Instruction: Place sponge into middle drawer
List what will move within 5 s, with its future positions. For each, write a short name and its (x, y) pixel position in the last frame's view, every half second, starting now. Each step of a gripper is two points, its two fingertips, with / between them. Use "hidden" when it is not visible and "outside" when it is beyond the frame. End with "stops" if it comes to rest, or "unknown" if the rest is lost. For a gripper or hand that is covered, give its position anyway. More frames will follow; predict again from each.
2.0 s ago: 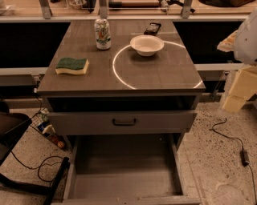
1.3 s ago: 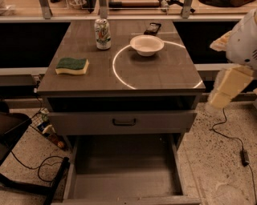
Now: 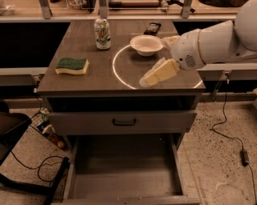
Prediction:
green and yellow sponge: (72, 66) (72, 66) (72, 66) (72, 66) (72, 66) (71, 66) (69, 67) (66, 68) (64, 69) (64, 70) (68, 70)
robot gripper: (143, 83)/(162, 41) (127, 76)/(147, 35) (106, 69)/(126, 31) (91, 69)/(109, 34) (79, 74)/(95, 39) (70, 79)/(85, 47) (66, 83)/(78, 56) (65, 81)/(73, 59) (65, 79)/(71, 62) (67, 78)/(70, 63) (71, 78)/(74, 64)

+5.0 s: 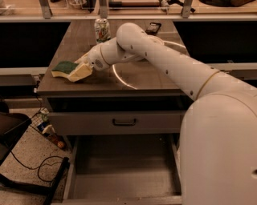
green and yellow sponge: (68, 70) (78, 62) (89, 54) (101, 59) (119, 83) (133, 103) (135, 111) (130, 114) (131, 136) (133, 155) (133, 162)
robot gripper: (71, 78)/(74, 64) (81, 71)/(84, 55) (93, 63)/(96, 46) (104, 71)/(109, 51) (119, 96)/(126, 75) (131, 117)/(140, 97) (134, 125)/(142, 105) (128, 128)/(136, 107) (130, 148)/(136, 129) (133, 167)/(138, 148) (134, 173)/(137, 155)

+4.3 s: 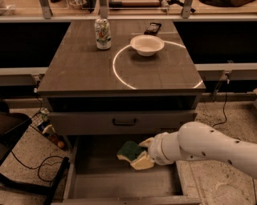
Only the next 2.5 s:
green and yellow sponge: (133, 153) (133, 160) (133, 166) (130, 168) (123, 164) (120, 166)
robot gripper: (133, 165)/(138, 146) (134, 171)/(137, 152) (134, 177)/(137, 159) (131, 178)/(134, 161) (125, 173)/(127, 158) (122, 175)/(124, 160)

